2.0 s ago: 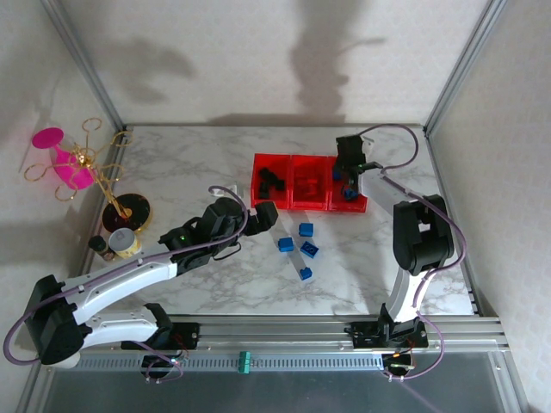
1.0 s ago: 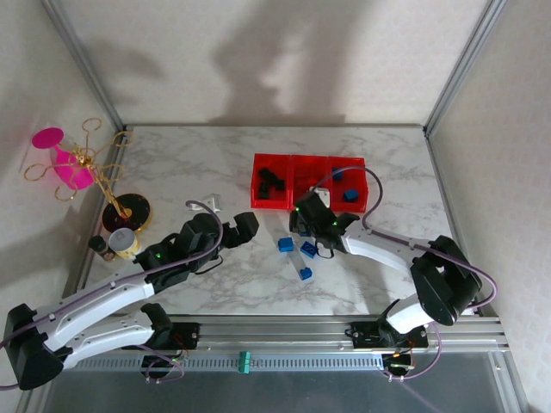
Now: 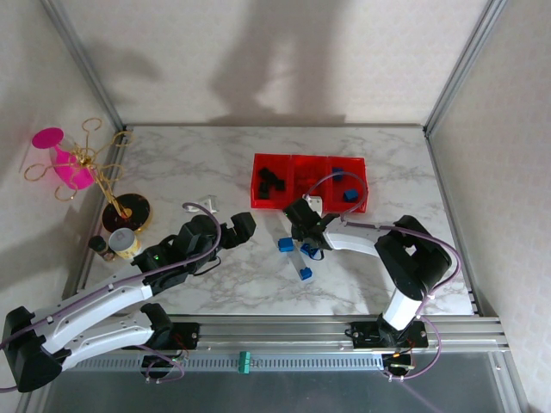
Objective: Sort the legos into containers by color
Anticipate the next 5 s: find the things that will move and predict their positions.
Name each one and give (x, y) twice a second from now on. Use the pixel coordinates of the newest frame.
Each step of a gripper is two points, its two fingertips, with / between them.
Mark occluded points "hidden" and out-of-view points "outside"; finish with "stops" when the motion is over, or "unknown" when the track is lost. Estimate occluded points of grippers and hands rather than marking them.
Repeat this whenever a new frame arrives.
robot's left gripper: (223, 225)/(249, 216) (227, 226)/(254, 218) (240, 216)/(267, 210) (244, 213)/(272, 207) (243, 212)/(271, 206) (231, 220)/(258, 213) (227, 226)/(253, 218) (227, 226)/(253, 217) (227, 226)/(253, 217) (228, 227)/(255, 219) (242, 222)/(269, 216)
robot's right gripper: (300, 228)/(311, 229) (313, 205)/(324, 207) (344, 173)/(355, 178) (343, 165)/(358, 172) (331, 170)/(350, 176) (304, 215)/(328, 217) (301, 240)/(325, 240) (299, 248)/(317, 246) (299, 254)/(314, 251) (302, 251)/(311, 250) (327, 215)/(336, 216)

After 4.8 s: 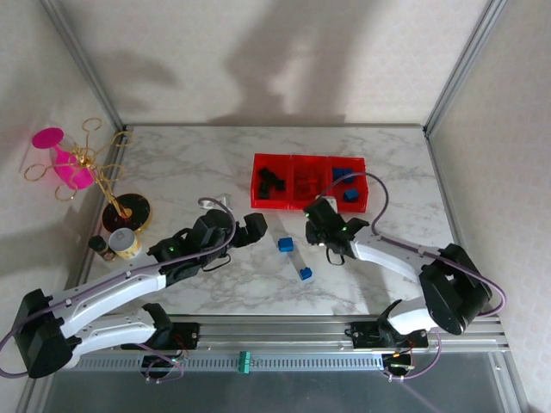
blue square lego brick: (286, 244) (286, 244) (286, 244) (286, 244) (286, 244) hidden hidden hidden hidden (340, 186) (340, 192)
robot's left gripper: (235, 226)/(262, 218) (255, 220)/(282, 215) (258, 216)/(286, 212) (256, 215)/(284, 210) (240, 219)/(267, 214) (230, 227)/(258, 220) (229, 227)/(257, 220) (230, 226)/(258, 219) (239, 221)/(267, 215) (250, 214)/(279, 209) (251, 212)/(279, 207)
robot's right gripper: (313, 230)/(322, 230) (341, 185)/(350, 187) (342, 175)/(353, 178) (332, 171)/(348, 176) (295, 214)/(314, 214) (277, 240)/(300, 238) (280, 246)/(297, 244) (281, 241)/(293, 240) (308, 205)/(321, 208) (341, 179)/(353, 184) (340, 170)/(355, 177)

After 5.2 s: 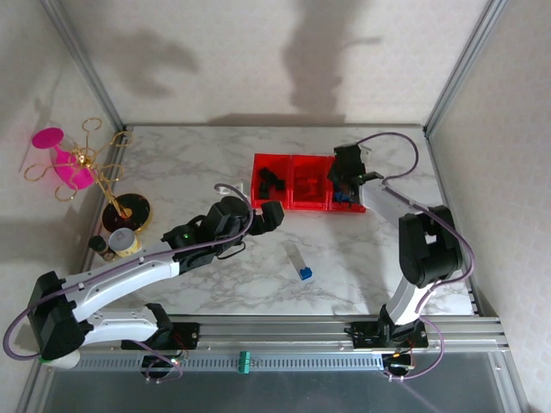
small blue lego brick: (306, 274) (306, 274) (306, 274) hidden hidden hidden hidden hidden hidden hidden (352, 186)
robot's left gripper: (250, 211)/(278, 206) (239, 222)/(266, 216) (230, 234)/(257, 228) (228, 236)/(255, 229) (227, 235)/(254, 228) (227, 234)/(254, 227) (238, 221)/(266, 215) (250, 214)/(278, 209) (246, 211)/(274, 205) (198, 195)/(230, 187) (136, 217)/(166, 202)
robot's right gripper: (337, 170)/(354, 177) (307, 203)/(329, 206) (293, 258)/(316, 255) (296, 274)/(314, 270) (302, 274)/(313, 271) (305, 258)/(316, 257) (339, 202)/(350, 205) (346, 174)/(355, 178) (342, 169)/(362, 176) (349, 175)/(378, 185) (363, 191)/(394, 198)

